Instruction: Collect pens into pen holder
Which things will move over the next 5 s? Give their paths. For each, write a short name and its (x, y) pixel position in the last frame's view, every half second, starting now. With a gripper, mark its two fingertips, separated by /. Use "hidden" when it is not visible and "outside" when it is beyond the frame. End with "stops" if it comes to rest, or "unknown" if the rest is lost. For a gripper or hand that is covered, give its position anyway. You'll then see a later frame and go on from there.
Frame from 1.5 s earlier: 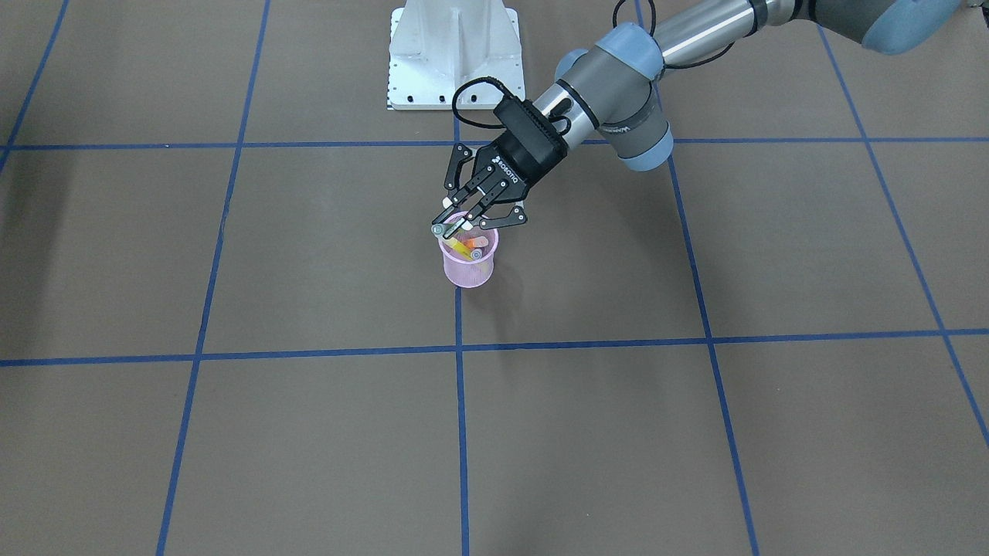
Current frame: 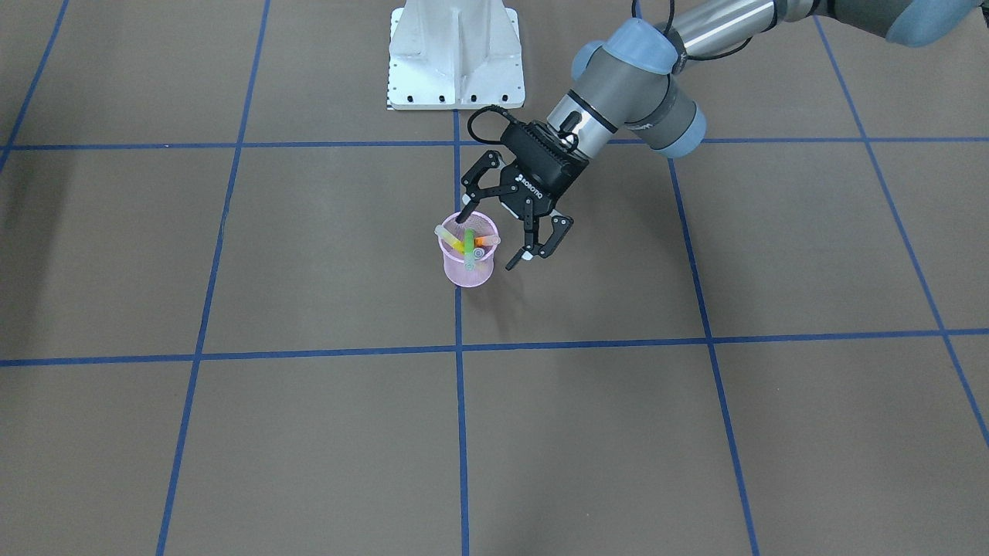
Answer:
robot's left gripper: (507, 268)/(463, 226) (607, 280)/(551, 246) (813, 282)/(746, 252) outside/(967, 226) outside outside outside outside stops

